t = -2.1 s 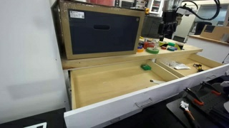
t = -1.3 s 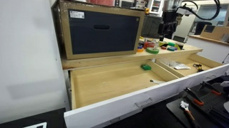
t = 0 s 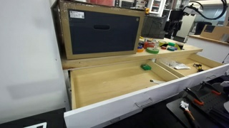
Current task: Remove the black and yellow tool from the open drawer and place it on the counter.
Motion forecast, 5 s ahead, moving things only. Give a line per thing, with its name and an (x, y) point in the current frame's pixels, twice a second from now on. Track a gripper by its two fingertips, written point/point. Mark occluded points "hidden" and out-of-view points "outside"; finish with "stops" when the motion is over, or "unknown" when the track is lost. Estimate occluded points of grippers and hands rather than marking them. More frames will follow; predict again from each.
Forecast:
gripper: (173, 37)/(166, 38) (181, 43)/(174, 44) (190, 50)/(182, 50) (195, 55)/(186, 55) (199, 53)/(189, 52) (201, 50)/(191, 48) (200, 51)/(190, 50) (202, 56)/(192, 55) (203, 61)/(193, 60) (204, 65)/(193, 64) (204, 69)/(194, 68)

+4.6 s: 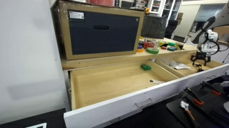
black and yellow tool: (200, 69) (200, 69) (200, 69) (201, 69) (202, 67) (209, 58) (206, 51) (203, 45) (199, 39) (192, 38) (185, 40)
gripper: (204, 66)/(194, 65) (204, 69)/(194, 69) (200, 69)/(196, 69) (199, 68)/(197, 68) (200, 66)/(198, 66) (206, 57)/(204, 57) (208, 52)/(206, 51) (203, 44)/(201, 44) (199, 39)/(198, 38) (191, 37)/(189, 37) (183, 41)/(182, 41)

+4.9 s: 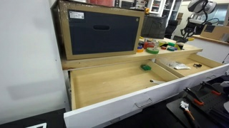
black and yellow tool: (185, 40) (183, 43) (181, 45) (175, 44) (170, 46) (169, 47) (169, 48) (171, 50) (169, 49) (168, 48) (166, 49)
gripper: (184, 41)/(182, 40) (181, 46)/(180, 45) (182, 47)/(180, 47) (178, 45)/(177, 44) (171, 47)/(171, 47) (169, 49)/(168, 48) (171, 50)/(170, 49) (174, 52)/(173, 51) (172, 50)/(171, 50) (171, 48)/(170, 47) (169, 49)/(168, 48)

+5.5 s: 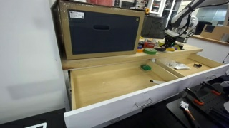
gripper: (167, 49)/(165, 49) (164, 50)/(163, 49) (172, 50)/(166, 47) (176, 50)/(170, 45) (183, 49)/(174, 45) (195, 53)/(184, 50) (189, 59)/(185, 59) (181, 53)/(181, 53) (177, 50)/(177, 50) (174, 52)/(174, 52) (168, 48)/(167, 48)

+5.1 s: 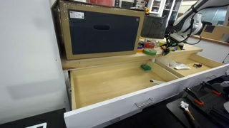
gripper: (167, 48)/(167, 48) (174, 44)/(170, 41) (184, 54)/(177, 51) (179, 60)/(177, 59) (170, 54)/(169, 54) (167, 50)/(167, 50) (185, 52)/(185, 52) (211, 45)/(211, 45) (217, 38)/(217, 38) (217, 32)/(216, 32) (215, 25)/(215, 25)

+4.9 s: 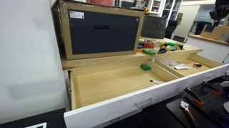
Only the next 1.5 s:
gripper: (215, 26)/(215, 26) (217, 23)/(216, 23) (221, 23)/(220, 23) (222, 23)/(218, 24)

